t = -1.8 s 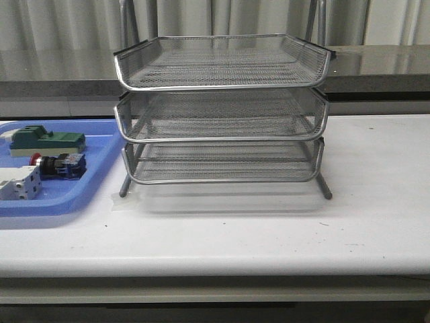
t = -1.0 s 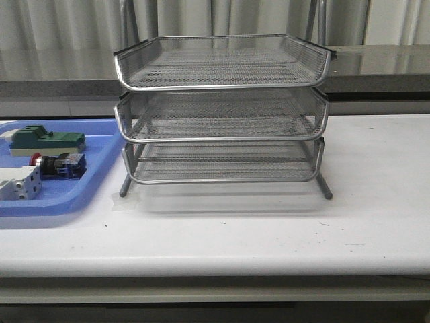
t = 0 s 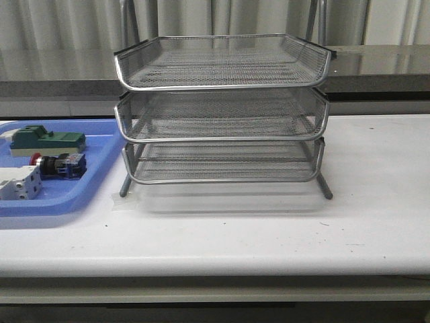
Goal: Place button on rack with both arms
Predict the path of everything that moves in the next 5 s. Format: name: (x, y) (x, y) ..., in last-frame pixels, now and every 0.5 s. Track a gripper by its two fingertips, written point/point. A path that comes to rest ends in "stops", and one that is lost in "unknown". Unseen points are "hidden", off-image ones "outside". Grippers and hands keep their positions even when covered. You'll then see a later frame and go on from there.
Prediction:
silver mesh middle tray: (222, 114) (222, 114) (222, 114) (222, 114) (222, 118) (222, 129) (222, 139) (222, 146) stops
robot's right gripper: outside outside (391, 102)/(421, 130) (328, 107)/(349, 133) (300, 124)/(315, 145) (302, 136)/(307, 143) (326, 180)/(333, 190) (334, 177)/(354, 202) (370, 134)/(411, 169) outside outside

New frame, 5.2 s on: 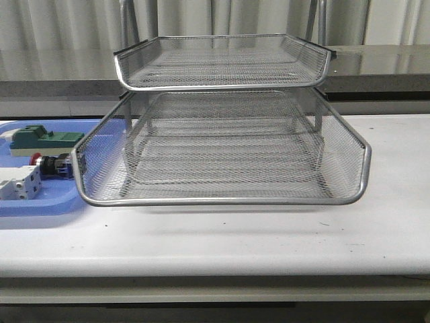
robot's left gripper: outside outside outside outside outside outside outside outside/(27, 94) (50, 127)/(62, 142) (60, 149)/(67, 166) (62, 167)/(69, 183)

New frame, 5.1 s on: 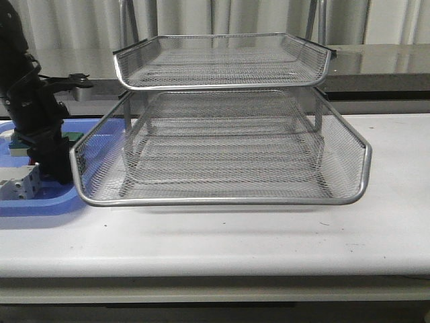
red-capped push button: (57, 166) (45, 119) (34, 73) (52, 45) (190, 88) (227, 146) (230, 154) (232, 158) stops
robot's left gripper: (64, 166)/(69, 179) (67, 126)/(71, 133) (44, 70)/(52, 76) (49, 28)/(58, 32) (203, 93)/(213, 97) (239, 147)/(252, 158) (235, 139)/(256, 155) (132, 19)/(153, 20) outside outside outside

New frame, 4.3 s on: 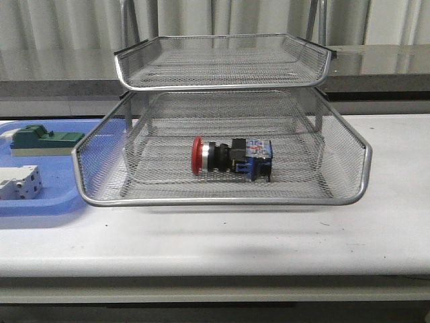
silver mesh middle tray: (221, 147) (221, 147) (221, 147) (221, 147) (221, 147) (221, 147) (221, 146) (222, 138) (222, 120) (222, 113) (222, 113)
red-capped push button: (232, 158) (232, 158) (232, 158) (232, 158) (232, 158) (232, 158) (232, 157) (233, 147) (232, 123) (231, 114) (231, 114)
robot's right gripper: outside outside outside outside outside (348, 113)/(348, 113) (277, 241)/(277, 241) (272, 206)/(272, 206) (281, 151)/(281, 151) (314, 131)/(314, 131) outside

